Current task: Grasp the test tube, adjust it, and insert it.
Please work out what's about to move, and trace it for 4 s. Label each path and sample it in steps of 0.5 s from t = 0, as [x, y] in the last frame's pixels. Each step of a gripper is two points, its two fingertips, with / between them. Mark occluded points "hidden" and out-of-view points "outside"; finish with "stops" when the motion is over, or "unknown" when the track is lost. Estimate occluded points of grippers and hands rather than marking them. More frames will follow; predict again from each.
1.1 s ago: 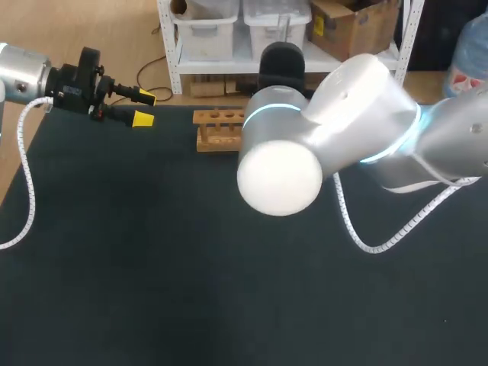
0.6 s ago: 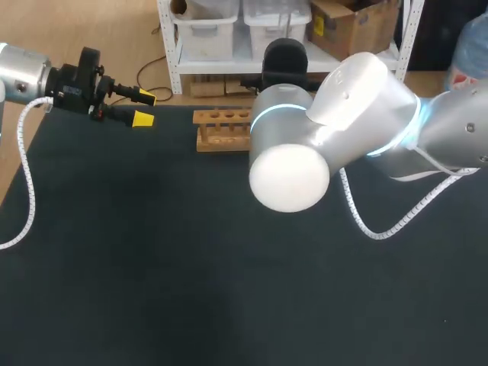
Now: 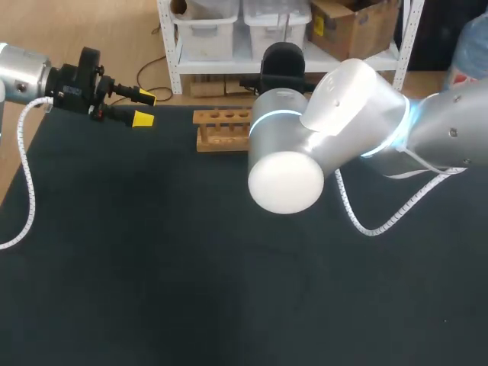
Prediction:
clear test tube: [279, 55] [278, 62] [277, 65] [277, 68] [275, 75] [275, 82] [274, 88] [274, 92] [274, 94]
robot's right gripper: [273, 60]/[284, 61] [272, 64]/[282, 64] [273, 67]/[283, 68] [272, 71]/[282, 72] [271, 78]/[280, 79] [271, 87]/[280, 88] [270, 93]/[279, 95] [270, 97]/[279, 98] [266, 98]/[281, 100]

